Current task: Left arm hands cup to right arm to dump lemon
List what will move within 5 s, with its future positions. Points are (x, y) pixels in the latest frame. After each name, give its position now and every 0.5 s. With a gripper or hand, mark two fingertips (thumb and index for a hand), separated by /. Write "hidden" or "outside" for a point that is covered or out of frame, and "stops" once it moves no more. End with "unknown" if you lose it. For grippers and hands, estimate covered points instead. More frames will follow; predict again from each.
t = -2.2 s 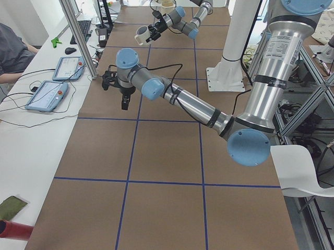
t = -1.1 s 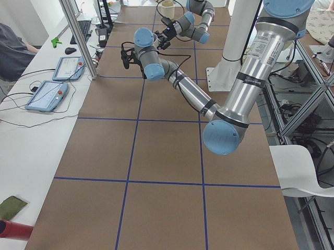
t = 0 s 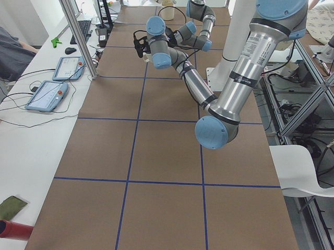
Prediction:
white mug: (150, 55) (151, 55) (152, 54) (153, 53) stops
robot's left gripper: (157, 64)/(152, 50) (160, 61)/(155, 47) (160, 61)/(155, 48) (160, 59)/(157, 49) (162, 57)/(159, 49) (162, 57)/(159, 50) (161, 55)/(160, 52) stops
robot's right gripper: (155, 60)/(148, 52) (154, 60)/(148, 52) (155, 58)/(149, 50) (157, 58)/(151, 50) (158, 59)/(151, 50) (158, 59)/(151, 50) (158, 59)/(152, 50) (159, 58)/(153, 50) (161, 58)/(154, 48) (162, 56)/(156, 46) (164, 53)/(157, 43)

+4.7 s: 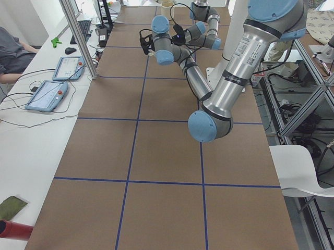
white mug: (154, 49) (152, 52) (149, 54) (145, 60) (139, 76) (140, 100) (142, 124) (144, 134) (147, 138) (150, 142) (150, 142)
robot's left gripper: (160, 54)/(160, 53) (159, 55)/(159, 54) (158, 56)/(157, 56) (149, 62)/(149, 61) (142, 78)/(142, 77) (142, 102)/(142, 101) (144, 127)/(144, 127) (146, 139)/(146, 138) (149, 143)/(149, 141) (149, 144)/(151, 134) (138, 158)/(144, 143)
robot's right gripper: (163, 55)/(156, 45) (165, 54)/(159, 44) (171, 54)/(164, 44) (166, 48)/(160, 38) (157, 48)/(152, 38) (148, 48)/(143, 40) (144, 44)/(140, 37) (147, 37)/(145, 32) (149, 35)/(147, 29) (149, 33)/(147, 28) (149, 25)/(147, 19)

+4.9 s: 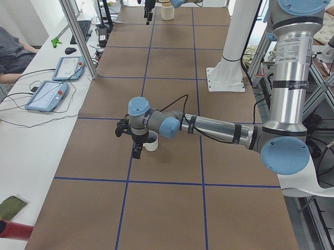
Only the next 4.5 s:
person's hand: outside outside outside outside (26, 50)/(30, 51) (5, 29)/(3, 25) (29, 34)/(32, 32) (44, 38)/(50, 37) (47, 40)/(53, 38) (51, 42)/(57, 39)
robot's left gripper: (140, 155)/(145, 141) (136, 174)/(143, 157) (143, 182)/(150, 165) (149, 180)/(155, 161) (151, 180)/(156, 162) (155, 183)/(159, 164) stops
robot's right gripper: (149, 27)/(147, 21) (152, 15)/(149, 9) (162, 11)/(159, 6) (170, 10)/(169, 6) (171, 7)/(171, 2) stops

